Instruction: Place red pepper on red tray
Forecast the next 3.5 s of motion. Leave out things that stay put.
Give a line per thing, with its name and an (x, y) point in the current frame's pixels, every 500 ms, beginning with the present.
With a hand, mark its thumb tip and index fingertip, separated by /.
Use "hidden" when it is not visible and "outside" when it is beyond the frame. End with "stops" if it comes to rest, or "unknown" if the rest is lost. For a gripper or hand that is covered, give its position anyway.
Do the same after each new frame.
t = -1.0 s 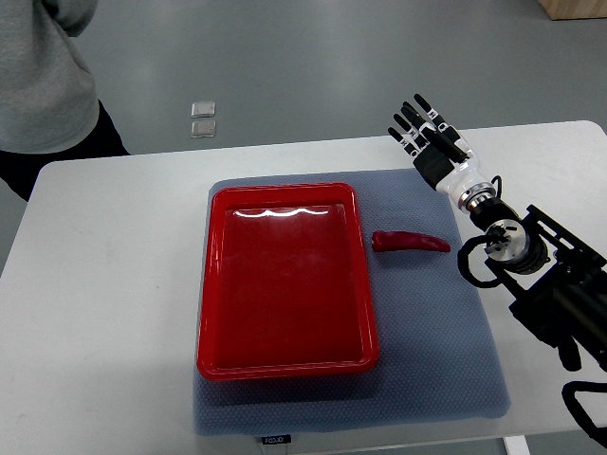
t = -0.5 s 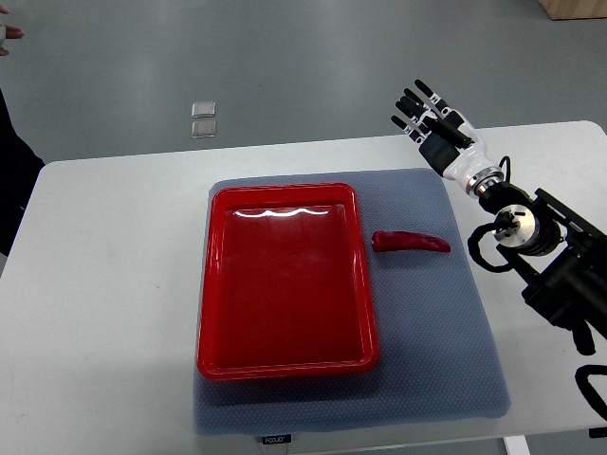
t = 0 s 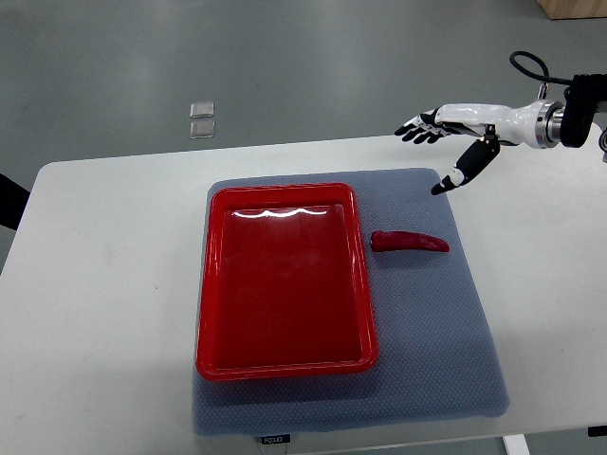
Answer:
red pepper: (409, 242) (409, 242) (409, 242) (413, 220) (419, 193) (352, 181) (281, 233) (273, 254)
black and white robot hand (right): (433, 192)/(396, 133) (424, 250)/(388, 195) (414, 262)/(383, 208) (416, 237)/(393, 197) (423, 203)/(406, 181) (359, 189)/(340, 172) (290, 238)/(270, 222) (289, 249)/(256, 201)

